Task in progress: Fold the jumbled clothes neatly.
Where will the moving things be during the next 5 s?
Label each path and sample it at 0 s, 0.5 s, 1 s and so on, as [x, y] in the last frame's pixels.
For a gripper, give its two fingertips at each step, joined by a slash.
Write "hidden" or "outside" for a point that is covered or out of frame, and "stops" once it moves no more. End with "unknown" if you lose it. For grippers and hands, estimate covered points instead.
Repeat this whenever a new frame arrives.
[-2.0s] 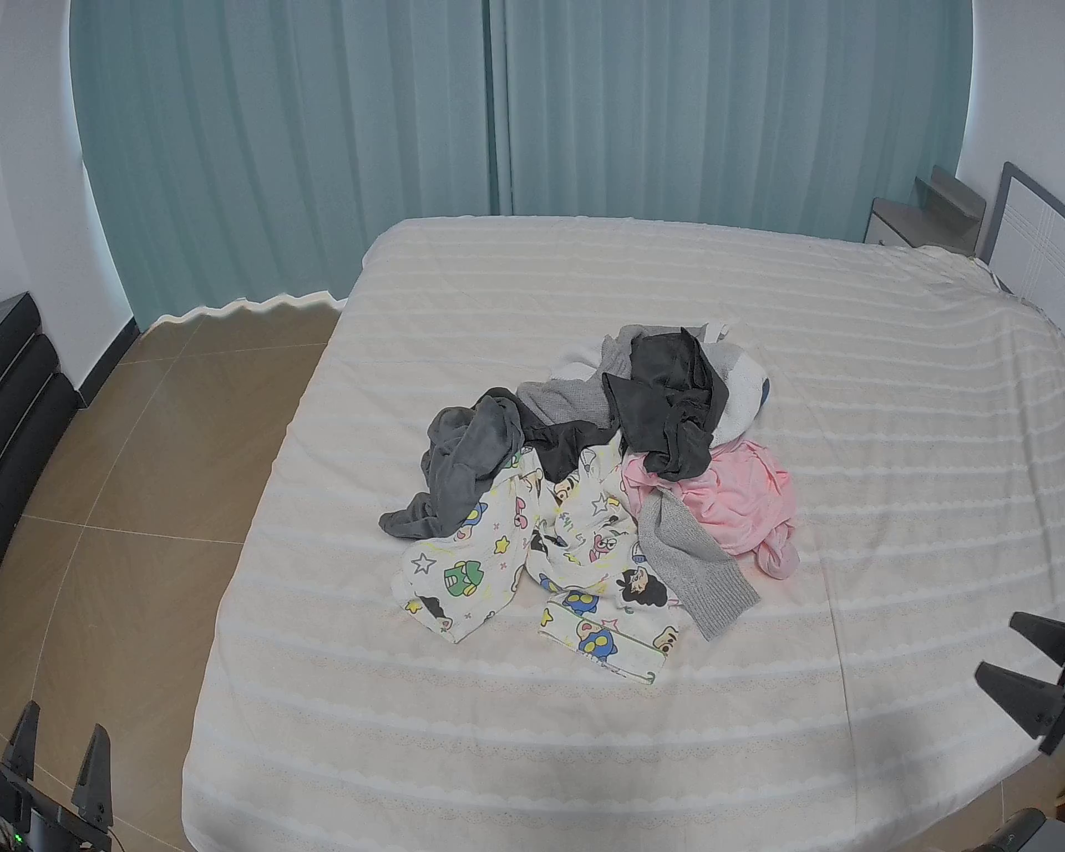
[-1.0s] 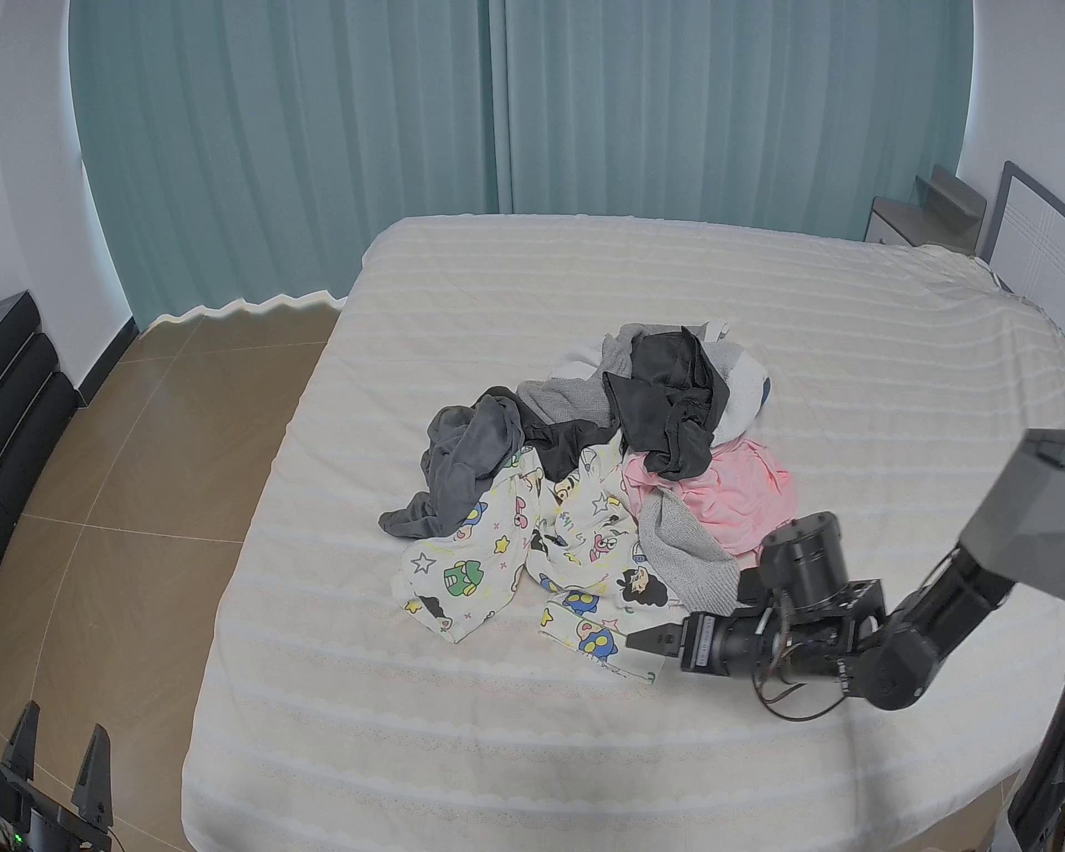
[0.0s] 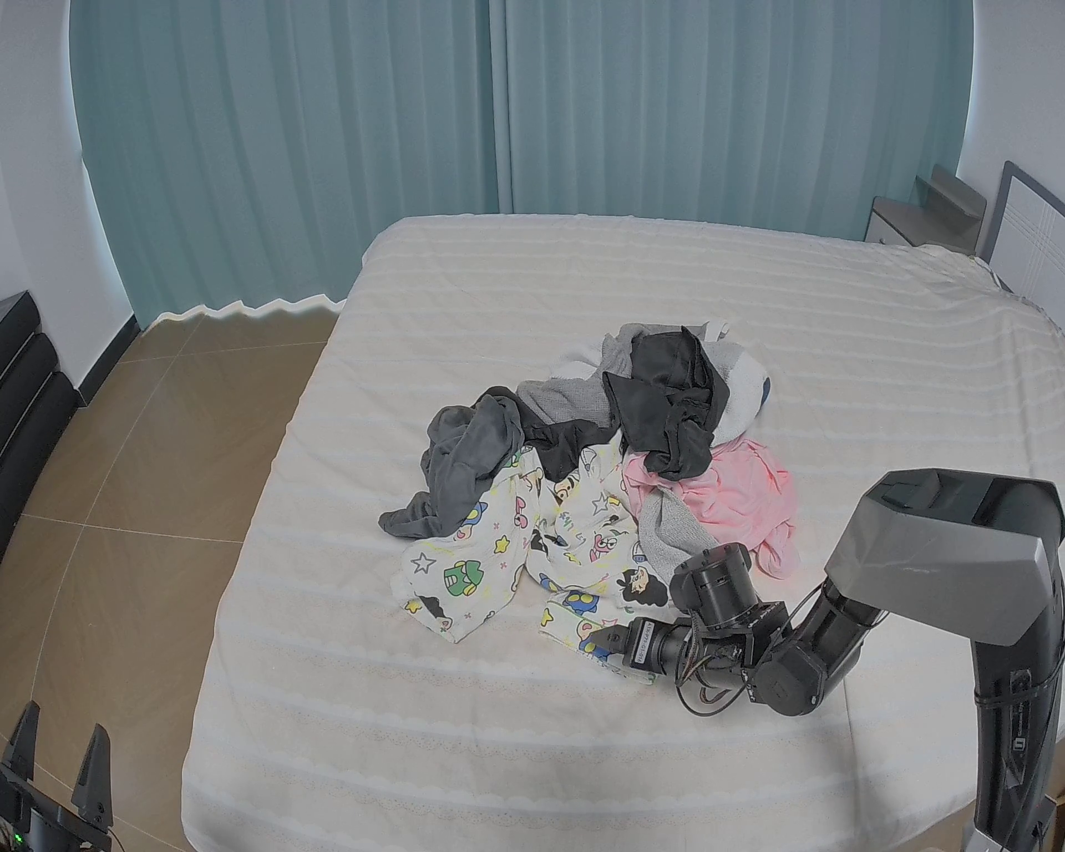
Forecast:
white cartoon-print pajama shirt: [548, 557] [548, 557] [551, 559] [565, 570] [581, 577] [612, 594] [699, 582] [702, 539] [706, 524] stops
robot's left gripper: [35, 710]/[97, 734] [35, 710]/[97, 734] [35, 710]/[97, 734] [35, 710]/[97, 733] [13, 679]/[76, 735] [119, 670]/[183, 790] [283, 734]/[338, 841] [395, 693]/[447, 789] [470, 666]/[538, 739] [498, 668]/[578, 719] [486, 657]/[575, 686]
robot's right gripper: [594, 627]/[662, 646] [584, 621]/[642, 638] [623, 642]/[627, 643] [668, 672]/[673, 673] [727, 656]/[731, 656] [795, 576]/[797, 574] [854, 339]/[851, 341] [836, 240]/[833, 244] [817, 207]/[814, 212] [807, 215]/[804, 220] [811, 218]/[809, 223]

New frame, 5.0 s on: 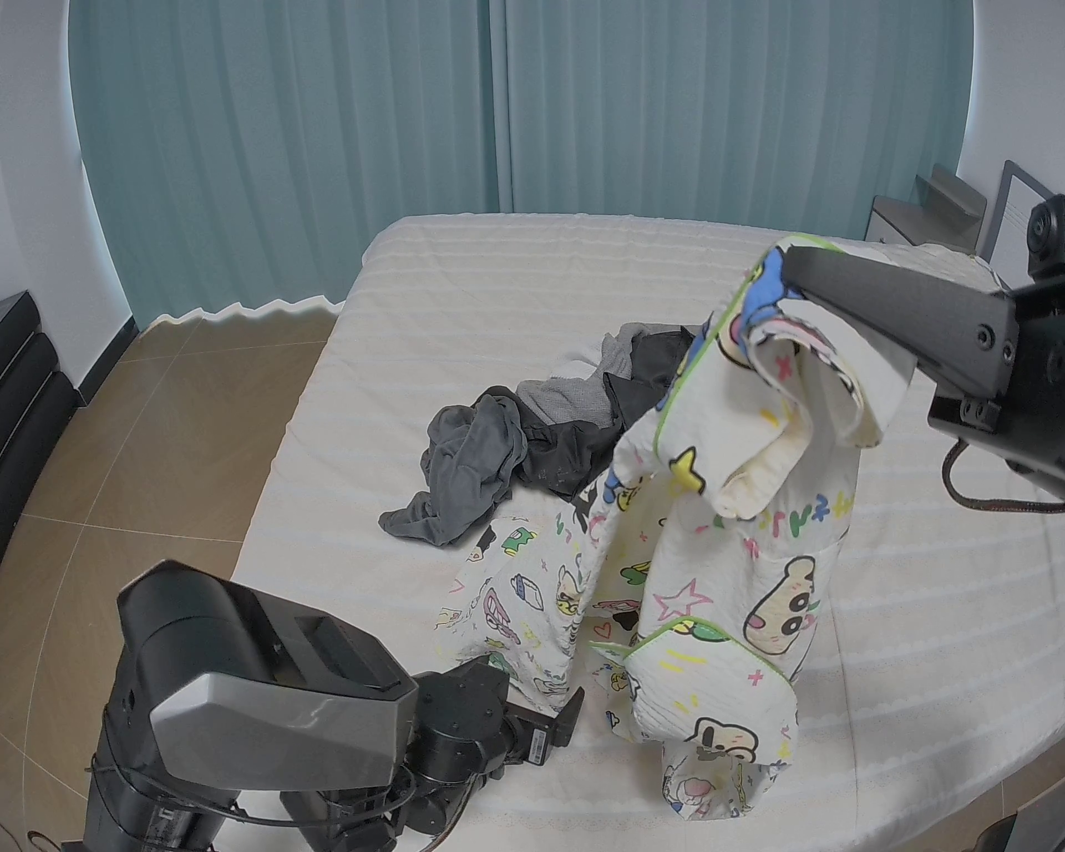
white cartoon-print pajama shirt: [704, 526] [708, 521] [712, 524] [722, 546] [720, 571] [664, 519] [609, 412] [590, 401] [590, 404] [585, 424] [595, 435]
robot's left gripper: [486, 657]/[575, 686] [499, 639]/[591, 652] [490, 637]/[577, 642] [488, 639]/[492, 639] [378, 547]/[383, 547] [277, 404]/[282, 404] [197, 238]/[202, 236] [153, 232]/[158, 230] [139, 238]/[144, 235] [135, 235]/[139, 232] [144, 237]/[148, 234]
robot's right gripper: [811, 218]/[809, 223] [824, 213]/[821, 219] [831, 221]/[828, 225] [846, 261]/[844, 264] [906, 320]/[905, 322] [957, 279]/[957, 282] [1019, 122]/[1018, 126] [1048, 131]/[1046, 135] [1057, 135]/[1054, 139] [1060, 153]/[1058, 157] [1062, 163]/[1059, 167]

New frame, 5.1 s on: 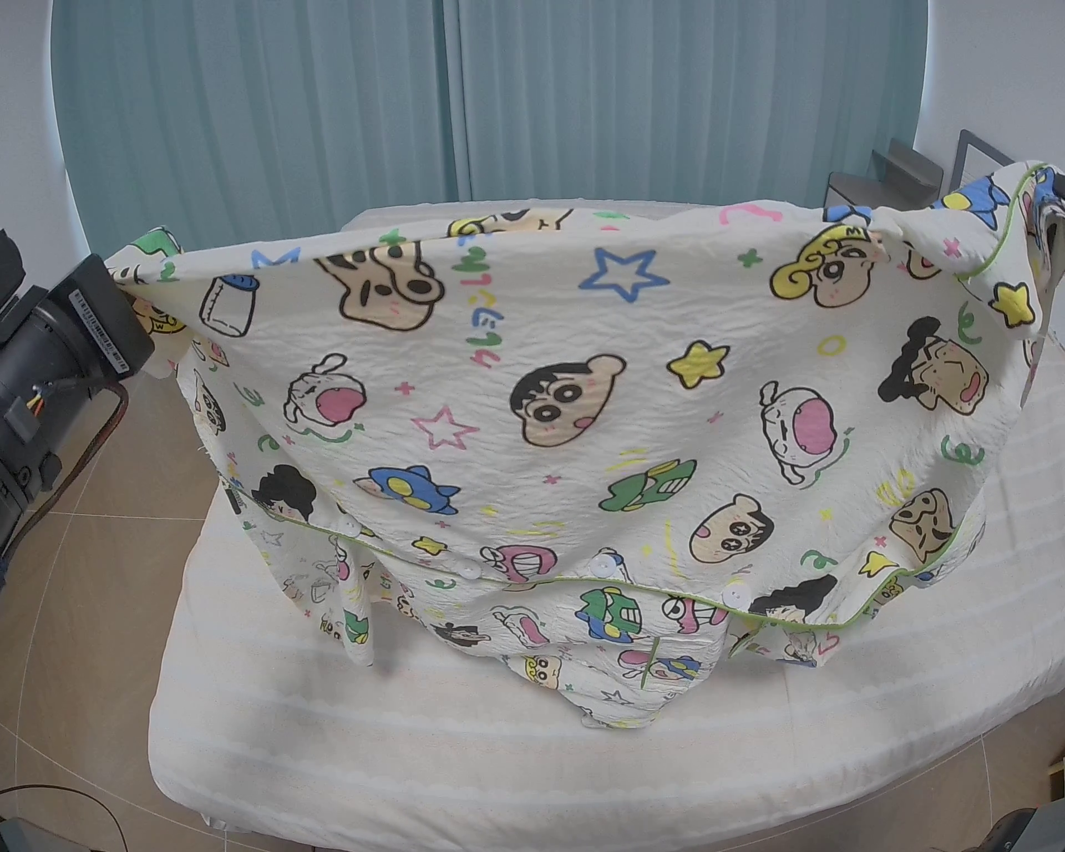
white cartoon-print pajama shirt: [597, 436] [602, 438] [604, 443] [606, 442] [607, 439] [614, 431] [609, 421] [612, 432] [617, 500] [621, 511] [626, 523]
robot's left gripper: [145, 238]/[149, 235] [150, 248]/[154, 245] [153, 244]/[157, 241] [150, 241]/[154, 239] [150, 242]/[154, 239] [148, 244]/[152, 242] [141, 256]/[145, 254] [133, 276]/[136, 274] [144, 360]/[148, 360] [209, 458]/[213, 458] [255, 412]/[259, 412]
robot's right gripper: [1064, 163]/[1061, 166] outside outside outside outside outside outside outside outside [1022, 284]/[1021, 287] [980, 250]/[980, 253]

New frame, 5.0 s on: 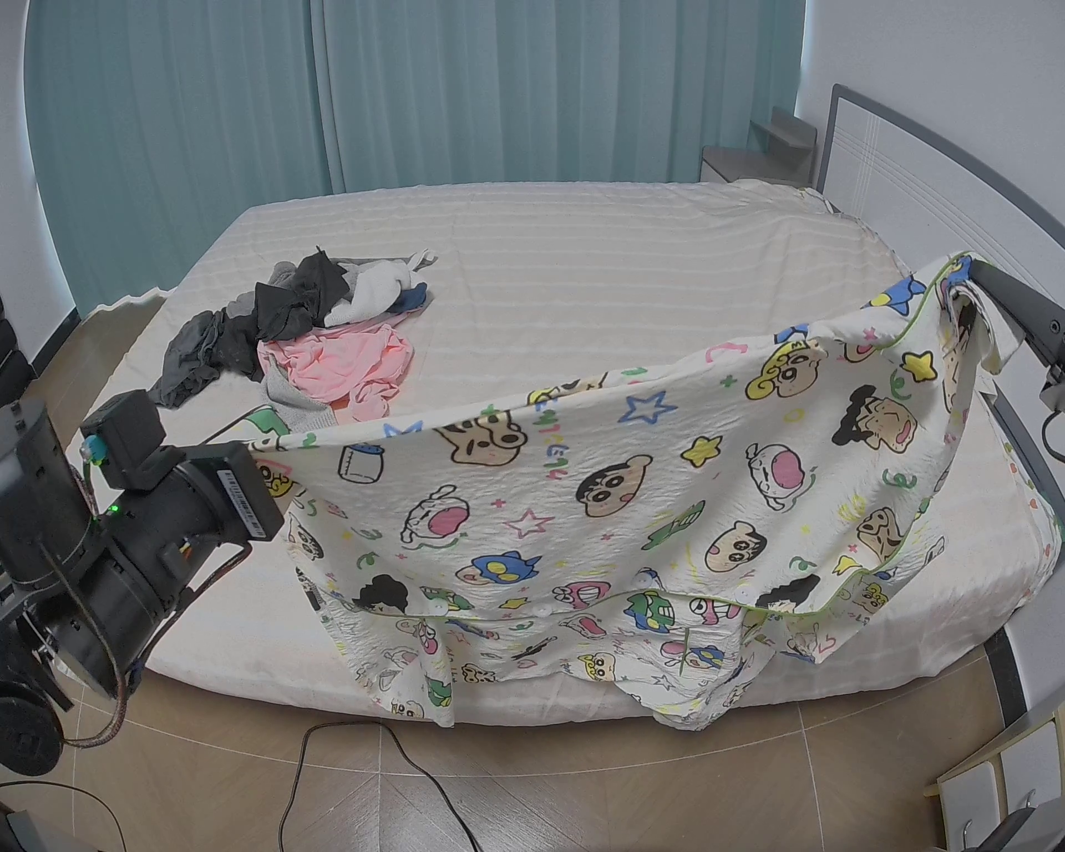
white cartoon-print pajama shirt: [626, 523] [630, 530] [633, 553] [627, 586] [611, 608] [607, 617] stops
robot's left gripper: [255, 412]/[259, 412] [295, 377]/[299, 376] [344, 386]/[348, 385] [393, 416]/[397, 416] [423, 431]/[427, 431] [438, 435]/[442, 435] [391, 427]/[461, 412] [355, 430]/[423, 417] [342, 437]/[409, 425] [344, 464]/[415, 457] [364, 585]/[436, 589]
robot's right gripper: [980, 250]/[980, 253] [949, 237]/[950, 240] [899, 250]/[900, 253] [833, 303]/[835, 305] [780, 358]/[782, 359] [753, 380]/[756, 381] [727, 359]/[773, 381] [756, 362]/[800, 389] [765, 370]/[802, 411] [785, 372]/[820, 418] [796, 453]/[839, 494]

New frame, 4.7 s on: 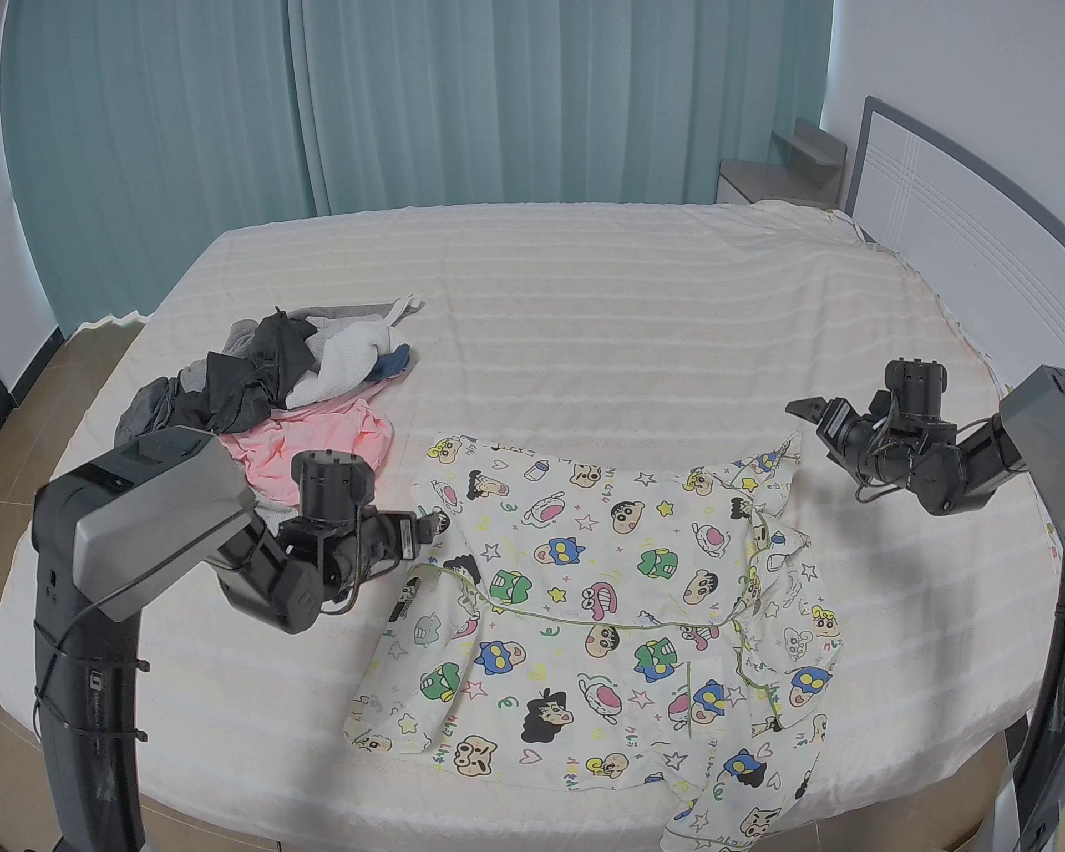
robot's left gripper: [356, 511]/[427, 512] [374, 633]/[447, 623] [392, 693]/[454, 646] [405, 715]/[461, 653] [407, 724]/[459, 660] [427, 693]/[449, 666] [408, 662]/[411, 659] [384, 622]/[387, 620] [352, 639]/[355, 637] [337, 607]/[340, 605] [324, 610]/[327, 608]
robot's right gripper: [788, 400]/[828, 445] [806, 474]/[850, 512] [820, 487]/[863, 523] [823, 489]/[866, 526] [823, 489]/[866, 526] [826, 476]/[867, 513] [824, 485]/[865, 521] [825, 486]/[866, 522] [832, 484]/[873, 520] stops

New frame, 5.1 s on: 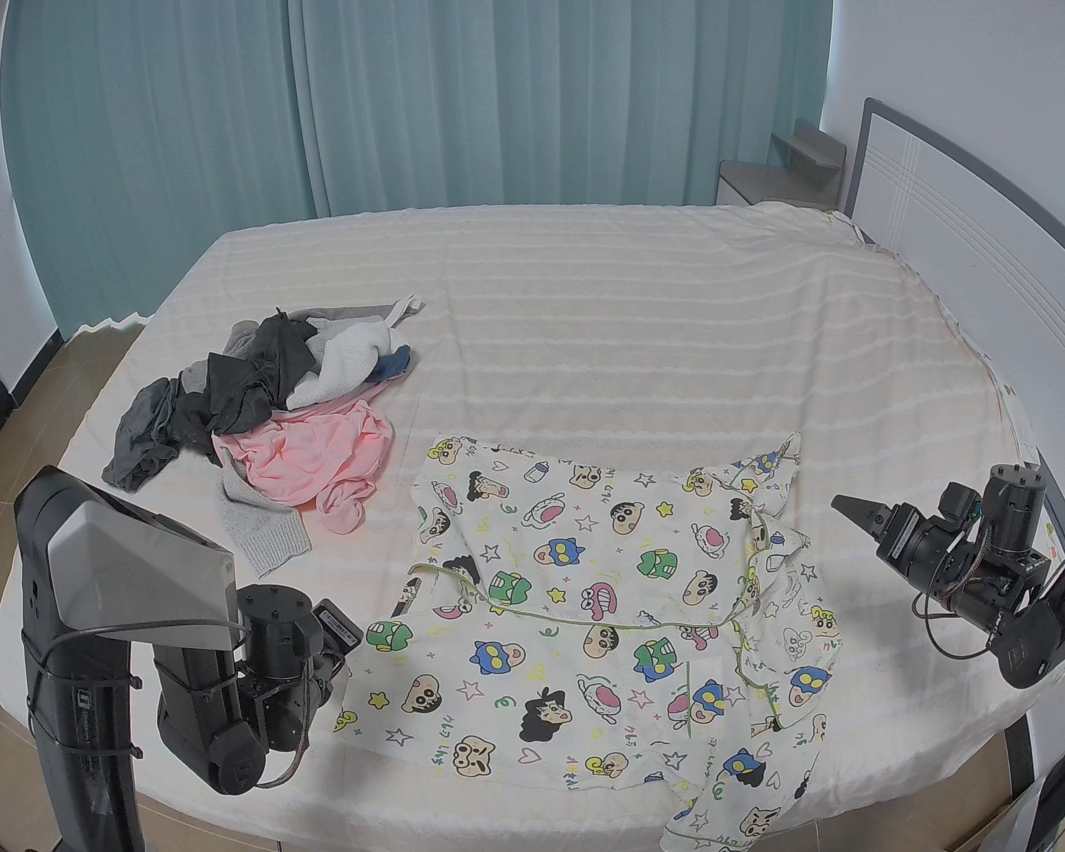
white cartoon-print pajama shirt: [592, 619] [592, 619] [592, 619] [592, 619] [594, 619] [599, 618] [606, 616] [615, 612] [624, 609] [630, 607] [632, 607]
robot's left gripper: [324, 609]/[326, 607] [323, 634]/[325, 632] [328, 628]/[329, 625] [328, 625]/[329, 622] [330, 630]/[331, 627] [330, 630]/[331, 628] [330, 632]/[332, 629] [330, 632]/[331, 629] [330, 632]/[332, 629] [333, 635]/[334, 633] [364, 663]/[366, 660]
robot's right gripper: [838, 491]/[878, 527] [831, 553]/[873, 585] [810, 551]/[855, 577] [789, 569]/[833, 591] [799, 584]/[807, 588] [827, 570]/[830, 571] [857, 546]/[859, 547] [874, 536]/[876, 537] [884, 539]/[886, 540] [889, 545]/[891, 546] [885, 527]/[923, 556]

